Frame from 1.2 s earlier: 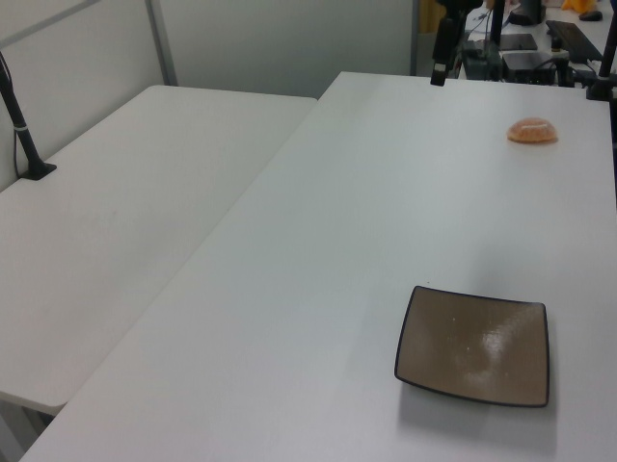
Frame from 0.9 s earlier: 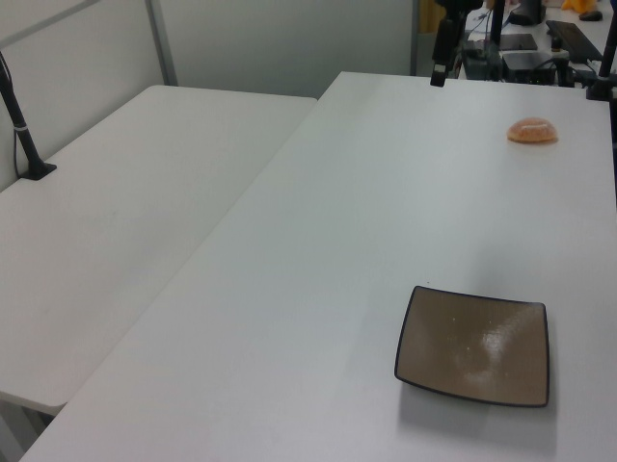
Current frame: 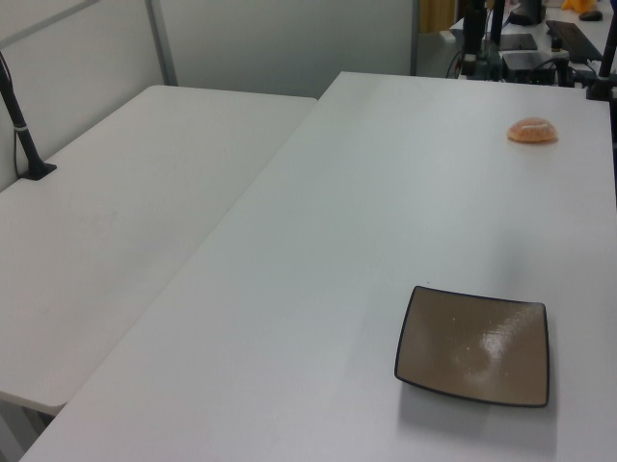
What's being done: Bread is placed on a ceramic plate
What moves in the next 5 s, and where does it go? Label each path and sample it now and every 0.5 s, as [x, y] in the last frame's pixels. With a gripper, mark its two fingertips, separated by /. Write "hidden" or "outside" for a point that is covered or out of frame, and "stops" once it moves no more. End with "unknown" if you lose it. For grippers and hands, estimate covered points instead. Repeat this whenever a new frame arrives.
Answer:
oval bread roll: [532, 131] [532, 131] [532, 131] [532, 131] [532, 131] [532, 131] [532, 131] [532, 130] [531, 111] [522, 79] [503, 77]
gripper: [467, 60]/[466, 75] [500, 29]/[506, 42] [513, 43]/[517, 57] [529, 74]/[532, 90] [530, 99]/[533, 117] [533, 112]/[538, 131] [537, 121]/[541, 139] [538, 130]/[540, 138] [539, 115]/[540, 120] [531, 81]/[533, 85] [509, 62]/[512, 65]

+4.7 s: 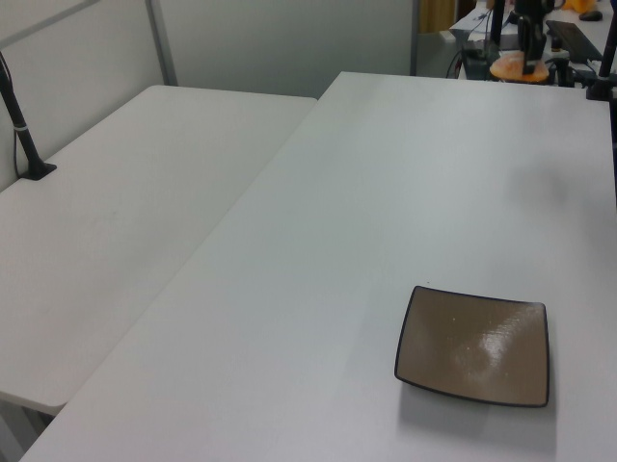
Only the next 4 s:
oval bread roll: [519, 68] [495, 81] [484, 113] [484, 191] [482, 280] [477, 332] [474, 345] stops
gripper: [525, 70]/[527, 74] [501, 69]/[504, 73] [489, 116]/[493, 120] [500, 186]/[505, 194] [489, 283]/[492, 295] [486, 328]/[489, 345] [477, 312]/[483, 346] [450, 210]/[448, 236] [461, 86]/[444, 100]

